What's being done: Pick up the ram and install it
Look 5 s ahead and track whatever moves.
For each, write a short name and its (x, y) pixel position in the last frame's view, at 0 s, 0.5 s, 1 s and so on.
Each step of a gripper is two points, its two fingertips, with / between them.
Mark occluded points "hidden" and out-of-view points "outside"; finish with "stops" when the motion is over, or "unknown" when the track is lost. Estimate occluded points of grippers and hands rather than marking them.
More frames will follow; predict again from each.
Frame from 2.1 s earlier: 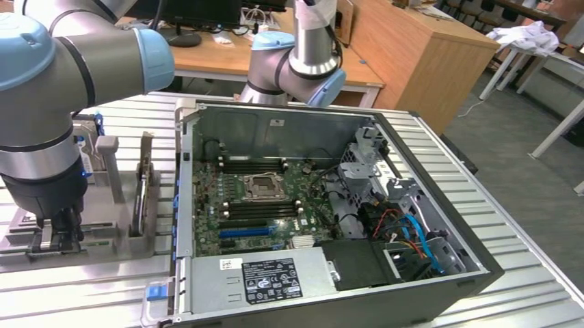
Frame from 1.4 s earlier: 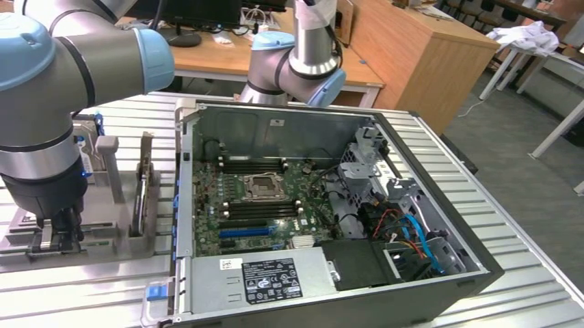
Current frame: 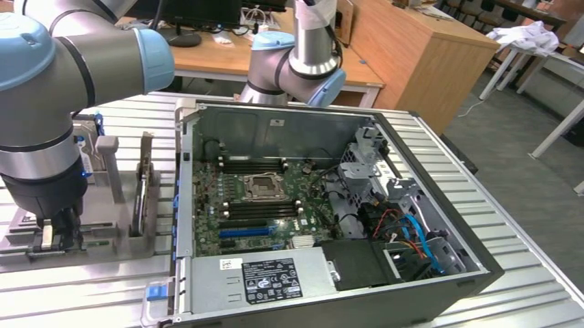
green RAM stick: (54, 250) (54, 250) (54, 249) (53, 249) (52, 248) (52, 247) (49, 242) (46, 237) (44, 232) (41, 225) (38, 217)
gripper: (74, 245)/(73, 246) (74, 245)/(73, 246) (74, 245)/(73, 246) (74, 245)/(73, 246) (74, 245)/(74, 246) (74, 245)/(73, 246) (72, 241)/(72, 242) (70, 235)/(69, 236) (66, 228)/(66, 229) (63, 220)/(63, 221) (60, 213)/(60, 214)

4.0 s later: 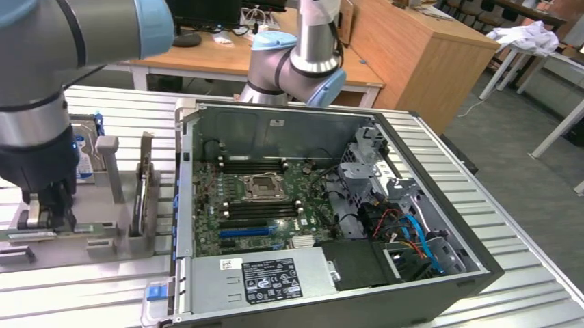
green RAM stick: (44, 232) (41, 225) (38, 217) (35, 210) (32, 203) (30, 196) (27, 190) (24, 183) (21, 175) (18, 168) (15, 160)
gripper: (66, 228)/(66, 229) (63, 220)/(63, 221) (60, 213)/(60, 214) (58, 206)/(57, 207) (54, 199)/(54, 200) (52, 192)/(51, 193) (49, 185)/(49, 187) (46, 179)/(46, 180) (43, 171)/(42, 172) (40, 163)/(39, 164) (37, 156)/(36, 157)

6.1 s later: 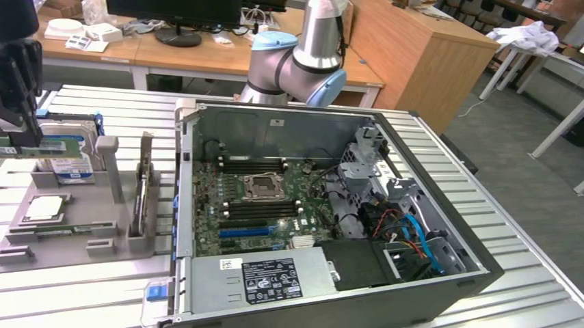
green RAM stick: (10, 147) (9, 145) (9, 145) (11, 145) (15, 145) (19, 145) (26, 145) (33, 146) (40, 146) (48, 146) (54, 146)
gripper: (31, 141)/(30, 142) (29, 139)/(29, 140) (29, 138)/(29, 139) (31, 138)/(31, 139) (36, 139)/(35, 140) (40, 139)/(40, 140) (47, 139)/(46, 140) (55, 139)/(54, 140) (62, 139)/(62, 140) (70, 140)/(70, 141) (78, 140)/(77, 141)

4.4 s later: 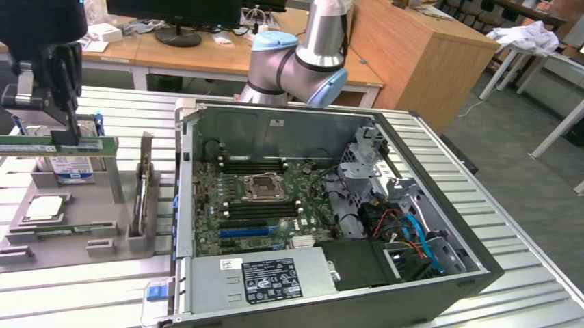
green RAM stick: (47, 146) (53, 146) (59, 146) (66, 146) (72, 147) (80, 147) (89, 147) (99, 147) (109, 148) (119, 148) (129, 148)
gripper: (69, 140)/(68, 141) (76, 140)/(76, 141) (83, 140)/(83, 141) (88, 140)/(88, 141) (95, 140)/(95, 141) (103, 141)/(103, 142) (112, 141)/(112, 142) (122, 141)/(122, 142) (131, 141)/(131, 142) (140, 142)/(140, 143) (150, 142)/(150, 143)

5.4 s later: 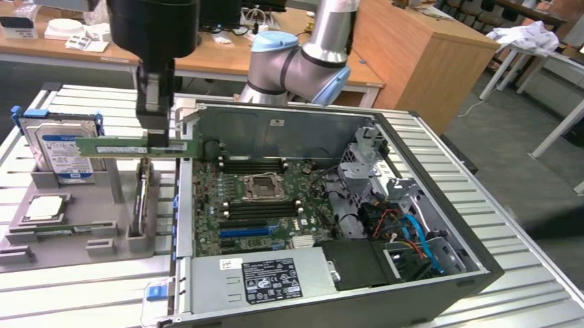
green RAM stick: (138, 148) (148, 148) (158, 149) (168, 149) (177, 149) (188, 149) (199, 149) (209, 149) (219, 149) (228, 150) (235, 150)
gripper: (158, 142)/(158, 143) (168, 142)/(168, 143) (177, 143)/(177, 143) (186, 143)/(186, 144) (195, 143)/(195, 144) (205, 143)/(205, 144) (217, 144)/(217, 145) (227, 144)/(227, 145) (236, 144)/(236, 145) (245, 145)/(245, 145) (253, 145)/(253, 146)

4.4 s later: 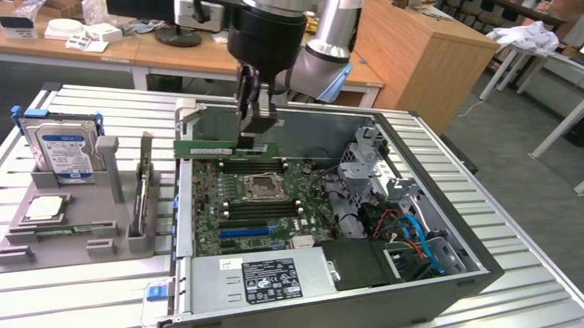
green RAM stick: (226, 149) (234, 150) (242, 150) (251, 150) (260, 150) (268, 150) (275, 151) (279, 151) stops
gripper: (243, 144)/(243, 145) (251, 145)/(252, 146) (259, 145)/(259, 146) (268, 145)/(268, 146) (277, 146)/(277, 146) (285, 146)/(286, 147) (292, 146)/(293, 147) (297, 146)/(297, 147) stops

